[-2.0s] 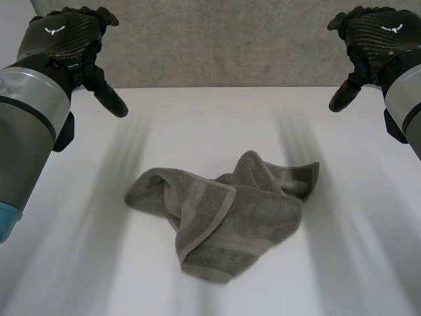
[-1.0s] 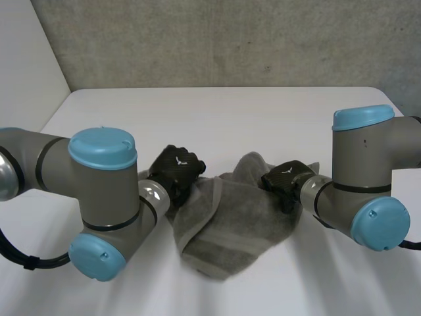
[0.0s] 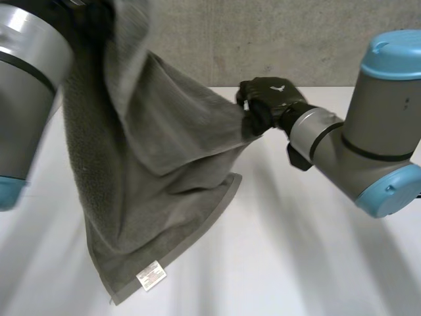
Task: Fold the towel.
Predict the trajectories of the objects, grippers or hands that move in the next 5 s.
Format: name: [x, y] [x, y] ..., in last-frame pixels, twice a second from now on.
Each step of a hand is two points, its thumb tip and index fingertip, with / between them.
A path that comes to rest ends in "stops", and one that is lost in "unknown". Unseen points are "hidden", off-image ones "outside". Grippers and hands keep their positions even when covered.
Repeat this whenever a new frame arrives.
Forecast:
gray towel: [148, 161] [196, 201] [216, 217] [216, 217] [214, 212] [201, 87] [201, 160] [205, 175] [205, 175] [211, 171] [218, 167]
left robot hand: [105, 41]/[114, 23] [207, 142]/[235, 86] [156, 177]/[172, 108] [151, 215]/[159, 159] [153, 203]/[158, 185] [132, 61]/[132, 44] [144, 200]/[158, 167] [147, 224]/[162, 189] [147, 227]/[162, 192] [135, 221]/[150, 188] [124, 215]/[137, 184]
right robot hand: [253, 133]/[242, 109] [319, 132]/[304, 82] [286, 163]/[263, 104] [254, 205]/[238, 173] [275, 178]/[260, 157] [298, 50]/[290, 31] [296, 174]/[274, 137] [312, 196]/[291, 145] [314, 201]/[296, 167] [332, 191]/[319, 163] [350, 181]/[341, 158]

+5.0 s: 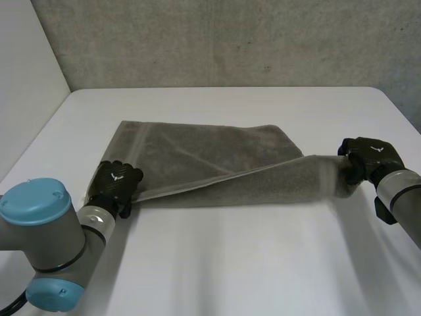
gray towel: [218, 167] [232, 155] [229, 123] [223, 87] [220, 84] [223, 131] [226, 178] [226, 175] [226, 175] [247, 177] [234, 178]
left robot hand: [124, 215]/[137, 184] [101, 192]/[111, 161] [93, 149]/[101, 118] [89, 102]/[94, 69] [90, 88]/[95, 57] [98, 126]/[105, 99] [107, 163]/[116, 142] [128, 172]/[138, 122] [118, 169]/[115, 105] [118, 171]/[115, 106] [119, 172]/[116, 108]
right robot hand: [350, 181]/[341, 158] [371, 154]/[362, 131] [369, 126]/[359, 99] [362, 98]/[349, 66] [355, 94]/[341, 61] [351, 125]/[336, 99] [346, 156]/[332, 136] [336, 159]/[324, 116] [347, 207]/[330, 156] [381, 184]/[371, 157] [259, 144]/[247, 121]

